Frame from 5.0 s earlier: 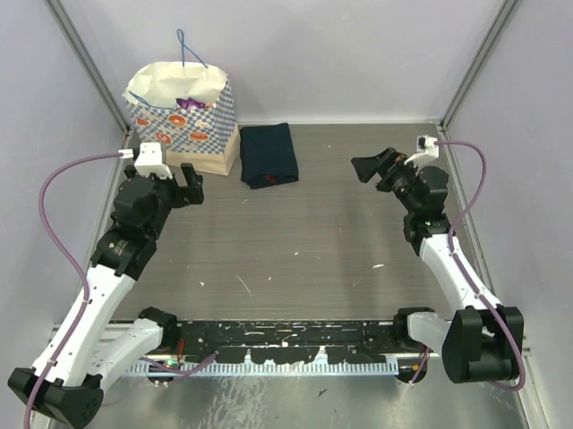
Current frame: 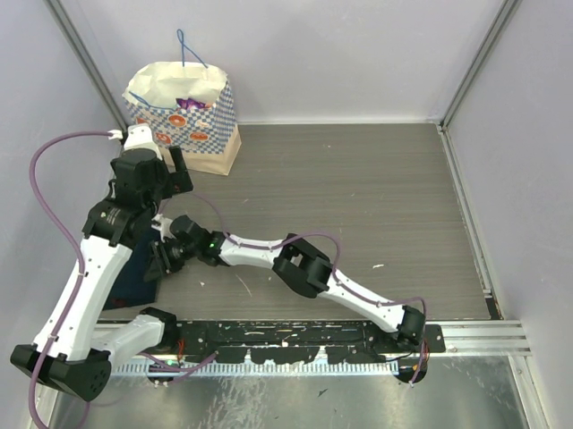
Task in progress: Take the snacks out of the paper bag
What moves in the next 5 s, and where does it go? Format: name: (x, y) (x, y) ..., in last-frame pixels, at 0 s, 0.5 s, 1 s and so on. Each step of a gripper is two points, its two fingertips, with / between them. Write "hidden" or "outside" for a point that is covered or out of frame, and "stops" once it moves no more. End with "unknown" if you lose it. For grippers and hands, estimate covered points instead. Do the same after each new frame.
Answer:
blue checkered paper bag: (184, 118) (184, 118) (184, 118) (184, 118) (185, 118) (195, 121) (222, 129) (250, 136) (257, 139) stops
purple snack packet: (190, 105) (190, 105) (190, 105) (190, 105) (189, 106) (187, 106) hidden hidden hidden (263, 127) (263, 127)
robot's left gripper: (147, 180)/(184, 171) (161, 162)/(196, 155) (173, 111)/(209, 109) (218, 73)/(250, 81) (210, 100)/(240, 110) (234, 117)/(240, 119) (260, 125)/(261, 125) (299, 124)/(327, 138) (210, 98)/(248, 111) (156, 108)/(191, 108) (175, 78)/(207, 80)
robot's right gripper: (145, 280)/(154, 277) (190, 223)/(209, 215) (268, 174)/(287, 178) (283, 161)/(302, 165) (288, 169)/(307, 173) (289, 169)/(308, 173) (308, 160)/(327, 165) (331, 153)/(350, 160) (334, 149)/(358, 157) (298, 124)/(330, 127) (286, 109)/(314, 110)

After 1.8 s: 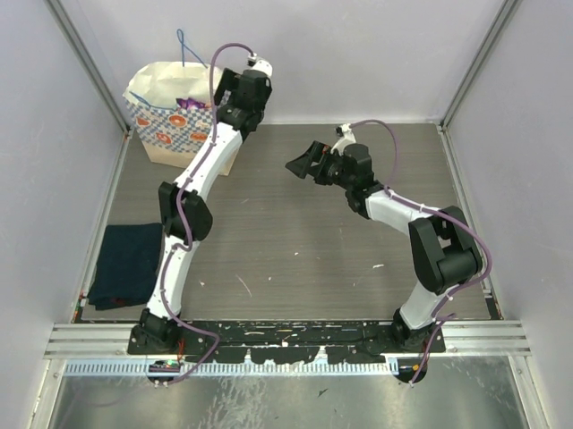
blue checkered paper bag: (184, 118) (185, 118) (212, 126) (240, 134) (257, 139) (257, 139) (257, 139) (257, 139) (257, 139) (256, 146) (266, 164)
purple snack packet: (190, 105) (187, 106) hidden hidden hidden (263, 127) (263, 127) (263, 127) (263, 127) (259, 133) (260, 156)
teal snack packet: hidden hidden hidden hidden hidden (252, 136) (252, 136) (252, 136) (252, 136) (249, 145) (261, 169)
robot's left gripper: (217, 94)/(245, 105) (216, 109)/(239, 116) (245, 121)/(246, 121) (294, 136)/(294, 136) (268, 114)/(300, 132) (146, 88)/(186, 89) (167, 92)/(201, 93) (196, 90)/(225, 94) (221, 96)/(233, 99) (220, 108)/(221, 109) (217, 143)/(218, 143)
robot's right gripper: (287, 166)/(306, 170) (288, 169)/(307, 173) (296, 168)/(315, 173) (320, 157)/(339, 163) (336, 154)/(357, 162) (305, 133)/(335, 137) (291, 120)/(321, 122) (290, 114)/(316, 114) (293, 111)/(313, 111) (311, 120)/(311, 120) (316, 134)/(317, 134)

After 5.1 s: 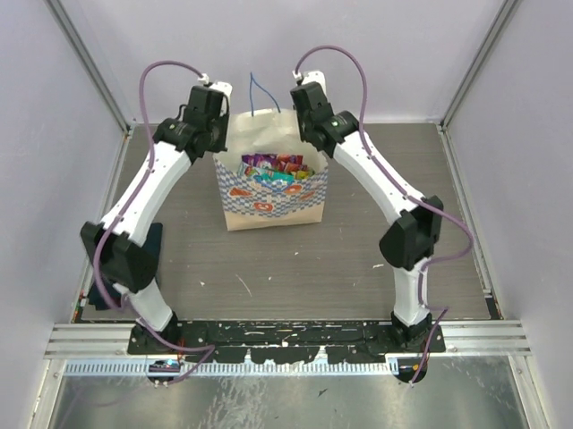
blue checkered paper bag: (270, 170) (282, 142) (274, 177) (276, 198) (275, 192) (274, 175) (276, 177) stops
purple snack packet: (261, 164) (272, 124) (267, 176) hidden hidden hidden hidden hidden hidden hidden hidden
teal snack packet: (267, 177) (273, 148) (259, 188) (272, 215) (280, 212) (279, 190) (281, 194) hidden hidden hidden hidden
robot's left gripper: (216, 141)/(217, 141) (232, 118)/(233, 118) (222, 176)/(223, 176) (238, 220)/(239, 220) (245, 224)/(246, 224) (258, 200)/(259, 199) (251, 203)/(282, 206) (234, 216)/(265, 225) (228, 230)/(257, 246) (241, 216)/(267, 239) (242, 212)/(268, 237)
robot's right gripper: (314, 128)/(314, 128) (322, 110)/(322, 110) (323, 161)/(324, 161) (313, 212)/(342, 213) (334, 217)/(347, 218) (332, 174)/(333, 174) (318, 178)/(342, 178) (321, 197)/(347, 199) (336, 213)/(363, 216) (325, 202)/(347, 202) (322, 203)/(343, 201)

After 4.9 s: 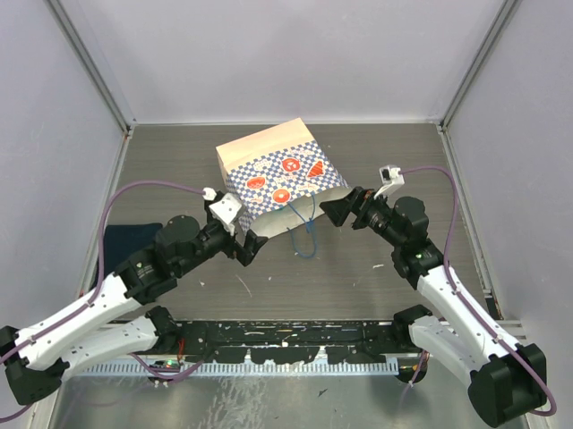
robot's left gripper: (242, 212)/(268, 237) (255, 208)/(278, 236) (281, 194)/(300, 226) (296, 208)/(305, 240) (311, 206)/(312, 208) (309, 181)/(310, 182) (302, 138)/(303, 139) (304, 134)/(319, 150) (309, 163)/(319, 197) (328, 182)/(330, 216) (338, 176)/(339, 185)
robot's right gripper: (322, 203)/(343, 201) (325, 201)/(347, 199) (335, 193)/(358, 192) (337, 192)/(360, 191) (337, 194)/(360, 193) (356, 204)/(376, 212) (334, 206)/(349, 217) (320, 181)/(333, 192) (333, 181)/(344, 193) stops

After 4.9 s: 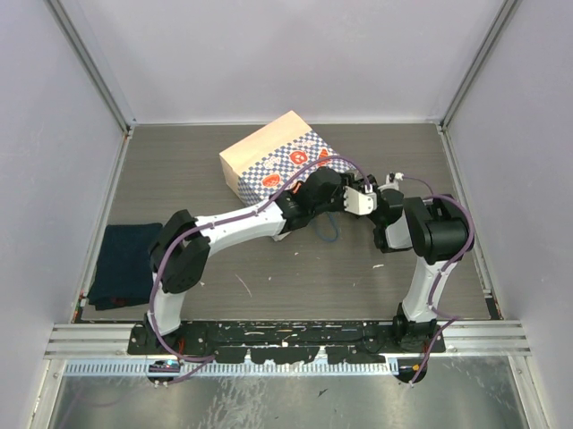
blue checkered paper bag: (286, 173) (286, 173) (283, 168) (283, 169) (282, 168) (281, 167) stops
purple snack packet: hidden hidden (285, 173) (284, 173) (282, 173) (279, 174) (275, 174) (272, 175) (302, 183) (334, 191) (367, 187)
teal snack packet: hidden hidden (287, 188) (287, 188) (284, 188) (281, 188) (277, 189) (272, 190) (310, 198) (350, 206) (388, 206)
robot's left gripper: (338, 176)/(339, 192) (330, 166)/(331, 167) (305, 138)/(306, 139) (291, 140)/(292, 140) (285, 131)/(285, 131) (277, 128)/(278, 128) (277, 128)/(278, 128) (276, 127)/(277, 128) (268, 123)/(269, 123) (267, 110)/(267, 111) (265, 112)/(266, 113)
robot's right gripper: (335, 184)/(342, 197) (338, 191)/(344, 204) (336, 185)/(343, 198) (315, 196)/(326, 207) (299, 210)/(310, 218) (283, 200)/(294, 208) (271, 186)/(282, 196) (273, 188)/(273, 188) (286, 195)/(286, 196) (343, 199)/(344, 199) (396, 190)/(396, 190)

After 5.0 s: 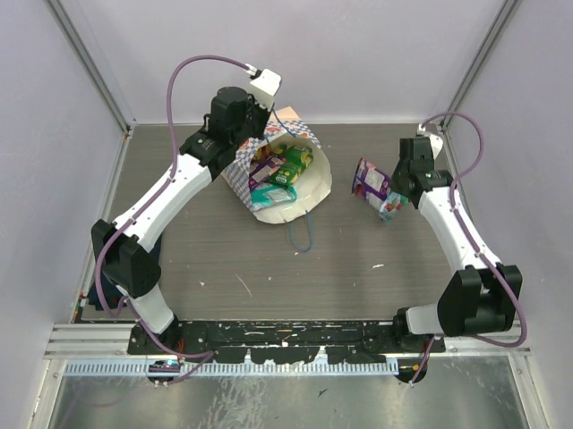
purple snack packet: (371, 183) (360, 194) (323, 213) stops
teal snack packet: (391, 204) (369, 195) (356, 207) (355, 207) (355, 207) (384, 196) (400, 186) (397, 178) (394, 171) (393, 158) (391, 145)
robot's right gripper: (399, 186)/(399, 186) (373, 173)/(373, 173) (358, 173)/(383, 175) (377, 206)/(393, 216) (370, 207)/(374, 211) (383, 197)/(383, 197) (426, 160)/(426, 161) (362, 167)/(386, 169) (389, 170)/(412, 183) (390, 167)/(406, 176) (394, 157)/(419, 163)

